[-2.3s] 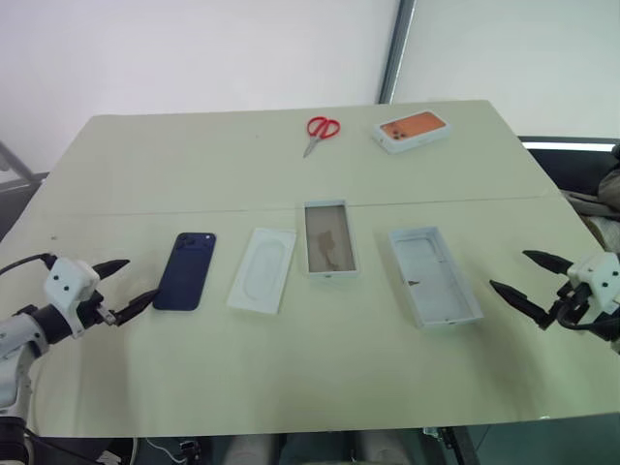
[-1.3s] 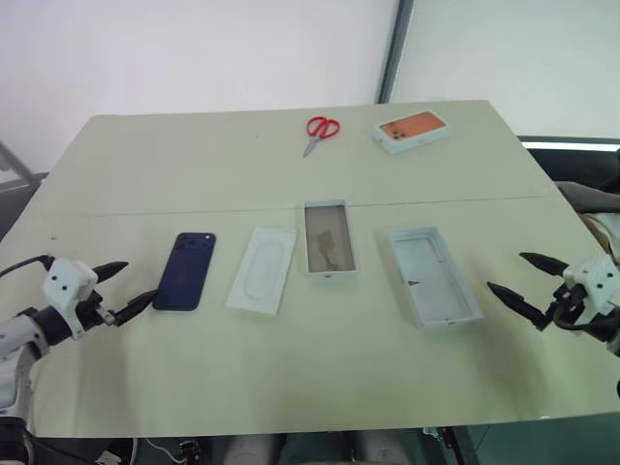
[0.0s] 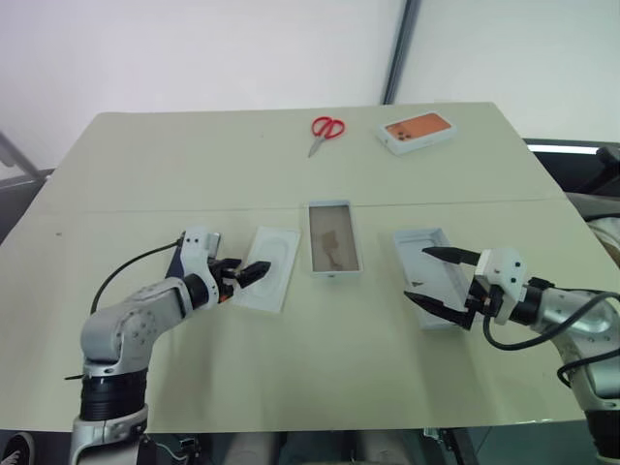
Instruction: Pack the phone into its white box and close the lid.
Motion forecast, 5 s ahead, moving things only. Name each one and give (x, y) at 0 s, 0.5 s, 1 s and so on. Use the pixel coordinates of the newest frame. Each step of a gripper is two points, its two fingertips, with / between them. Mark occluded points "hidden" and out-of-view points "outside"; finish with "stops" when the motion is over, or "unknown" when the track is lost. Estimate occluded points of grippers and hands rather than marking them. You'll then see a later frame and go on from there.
white insert tray: (266, 269) (270, 271) (270, 261) (263, 238) (261, 241) (259, 243) (259, 239) (264, 233) (288, 247) (314, 261) (323, 265)
white box base with brown interior: (334, 239) (336, 239) (336, 239) (332, 238) (335, 238) (334, 237) (328, 256) (325, 271) stops
left gripper: (242, 261)/(271, 263) (250, 273)/(267, 263) (251, 268)/(258, 254) (246, 239)/(250, 233) (245, 242)/(249, 236) (243, 244)/(247, 238) (243, 241)/(247, 235) (247, 235)/(251, 230) (271, 247)/(275, 241) (297, 266)/(301, 254) (288, 266)/(297, 259)
right gripper: (421, 250)/(403, 292) (425, 246)/(405, 287) (407, 246)/(389, 286) (362, 249)/(350, 288) (342, 261)/(337, 280) (336, 271)/(335, 277) (334, 291)/(333, 297) (330, 294)/(329, 319) (367, 270)/(363, 306) (393, 254)/(385, 288) (380, 250)/(374, 277)

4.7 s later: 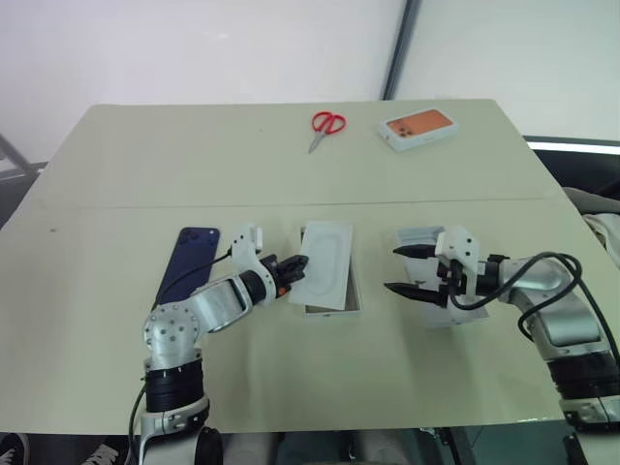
white box base with brown interior: (330, 271) (329, 271) (328, 271) (326, 271) (326, 271) (326, 271) (325, 271) (325, 271) (325, 270) (318, 268) (316, 268)
white box lid: (441, 276) (440, 276) (439, 275) (438, 275) (438, 275) (438, 274) (436, 273) (436, 272) (435, 272) (427, 268) (423, 267)
left gripper: (304, 272)/(309, 257) (276, 262)/(288, 260) (249, 251)/(268, 264) (230, 246)/(253, 271) (230, 243)/(252, 272) (230, 240)/(254, 268) (230, 236)/(254, 264) (228, 236)/(252, 264) (190, 225)/(215, 238) (167, 249)/(179, 250) (159, 264)/(166, 259)
right gripper: (392, 251)/(384, 284) (372, 249)/(367, 272) (352, 247)/(351, 260) (334, 244)/(337, 248) (324, 254)/(327, 257) (321, 258)/(324, 261) (312, 257)/(315, 261) (316, 263)/(319, 265) (292, 227)/(294, 231) (242, 247)/(245, 251) (215, 269)/(218, 272)

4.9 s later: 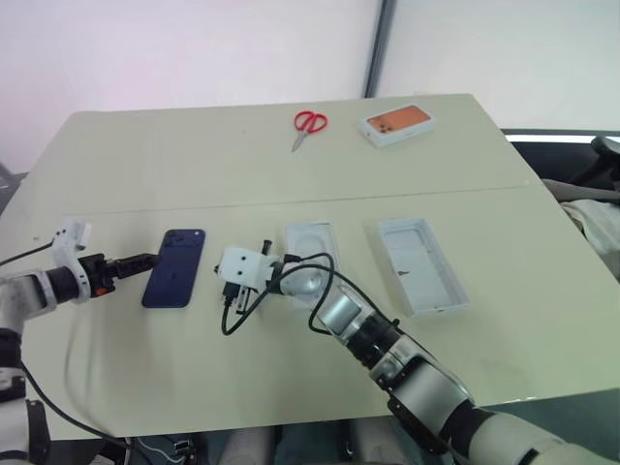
dark blue phone: (174, 268) (194, 271) (202, 270) (207, 269) (204, 266) (203, 267) (205, 265) (214, 257) (223, 249) (228, 243) (229, 243)
left gripper: (155, 263)/(161, 257) (176, 272)/(187, 266) (187, 273)/(199, 266) (197, 273)/(211, 265) (211, 270)/(222, 263) (210, 275)/(217, 270) (211, 276)/(216, 272) (220, 268)/(225, 264) (230, 261)/(234, 256) (236, 255)/(240, 250) (236, 255)/(240, 250)
right gripper: (214, 268)/(217, 271) (218, 273)/(220, 277) (224, 270)/(226, 274) (226, 270)/(228, 274) (225, 270)/(227, 274) (224, 270)/(226, 274) (235, 270)/(236, 280) (263, 268)/(263, 293) (291, 267)/(289, 307) (307, 279)/(307, 320) (301, 287)/(301, 314)

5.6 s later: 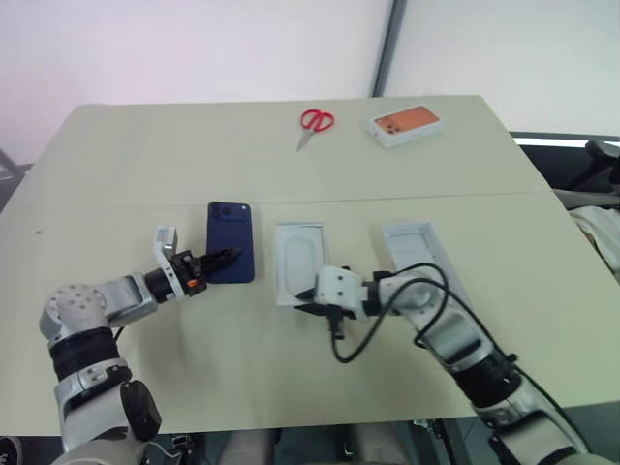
dark blue phone: (231, 242) (229, 223) (230, 228) (228, 233) (232, 234) (245, 239) (259, 244) (276, 254) (282, 256) stops
white insert tray: (302, 263) (284, 257) stops
white box base with brown interior: (302, 265) (285, 261) stops
left gripper: (237, 255)/(241, 250) (236, 234)/(240, 230) (238, 241)/(241, 236) (237, 244)/(241, 240) (241, 246)/(244, 241) (254, 251)/(258, 247) (267, 257)/(271, 252) (283, 265)/(287, 260) (289, 251)/(294, 245) (292, 252)/(296, 247) (291, 263)/(295, 258)
right gripper: (294, 296)/(294, 307) (277, 289)/(272, 321) (281, 270)/(278, 292) (284, 247)/(284, 256) (289, 242)/(290, 246) (303, 243)/(305, 247) (317, 244)/(319, 248) (337, 249)/(338, 252) (344, 251)/(345, 254) (339, 249)/(341, 252) (332, 248)/(334, 251)

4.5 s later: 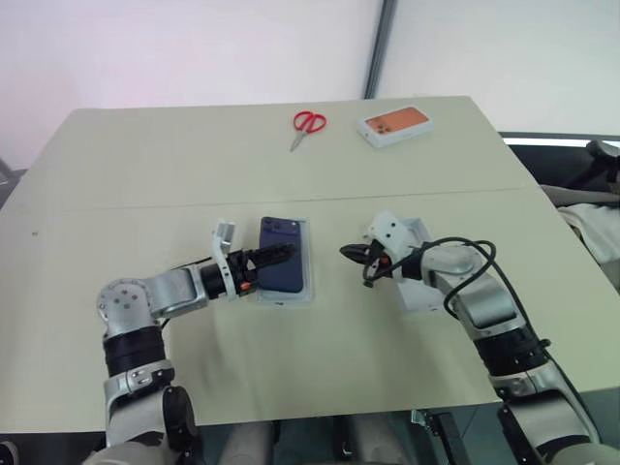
dark blue phone: (281, 255) (284, 257) (289, 254) (285, 258) (284, 260) (293, 262) (317, 266) (351, 272) (361, 272) stops
white insert tray: (285, 260) (285, 261) (286, 261) (285, 261) (285, 261) (294, 263) (318, 267) (351, 273) (361, 273) stops
white box base with brown interior: (285, 262) (286, 263) (287, 263) (286, 263) (286, 263) (295, 264) (320, 269) (352, 275) (362, 275) stops
white box lid: (419, 265) (419, 265) (419, 265) (419, 265) (420, 265) (423, 267) (430, 270) (448, 272) stops
left gripper: (292, 252)/(296, 247) (291, 263)/(295, 258) (286, 259)/(294, 253) (266, 257)/(273, 251) (249, 251)/(256, 246) (248, 264)/(253, 260) (286, 276)/(289, 271) (322, 277)/(325, 273) (332, 279)/(335, 276) (317, 271)/(321, 279) (298, 256)/(303, 282)
right gripper: (339, 249)/(341, 252) (332, 248)/(334, 251) (332, 249)/(333, 252) (331, 248)/(333, 251) (329, 250)/(331, 253) (333, 255)/(334, 258) (345, 264)/(346, 268) (378, 276)/(379, 280) (386, 273)/(387, 277) (398, 274)/(392, 285) (419, 271)/(402, 293)

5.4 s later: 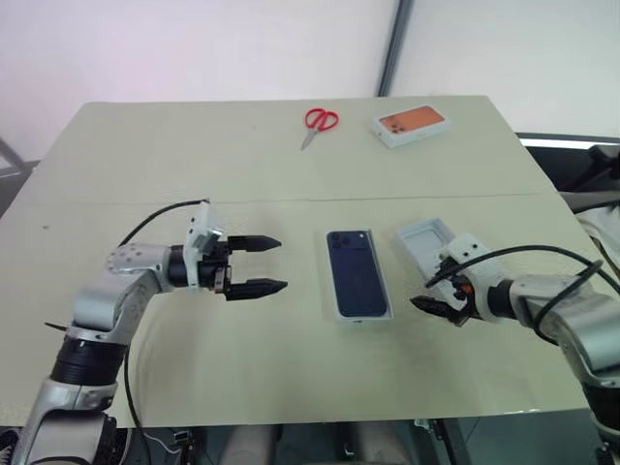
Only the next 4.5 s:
dark blue phone: (356, 273) (355, 273) (355, 272) (354, 272) (351, 271) (346, 269) (344, 268) (346, 268) (347, 268) (352, 268)
white insert tray: (357, 274) (356, 274) (356, 273) (355, 273) (352, 271) (347, 270) (345, 269) (347, 269) (348, 269) hidden
white box base with brown interior: (358, 276) (357, 276) (357, 275) (356, 275) (353, 273) (348, 272) (346, 271) (348, 271) (349, 271) (354, 271)
white box lid: (451, 270) (449, 269) (447, 268) (433, 241) (400, 178) (330, 216) (310, 263) (309, 267) (318, 265) (340, 270)
left gripper: (282, 243)/(289, 284) (285, 246)/(291, 288) (285, 250)/(292, 293) (282, 246)/(292, 285) (275, 231)/(289, 262) (256, 215)/(276, 237) (260, 216)/(281, 240) (271, 259)/(278, 253) (299, 268)/(307, 264) (326, 268)/(339, 258)
right gripper: (436, 268)/(410, 299) (432, 273)/(414, 297) (428, 274)/(420, 286) (416, 253)/(412, 256) (387, 196)/(382, 193) (330, 232)/(324, 224) (308, 273)/(299, 266) (308, 273)/(299, 266) (324, 268)/(308, 252) (403, 240)/(376, 239)

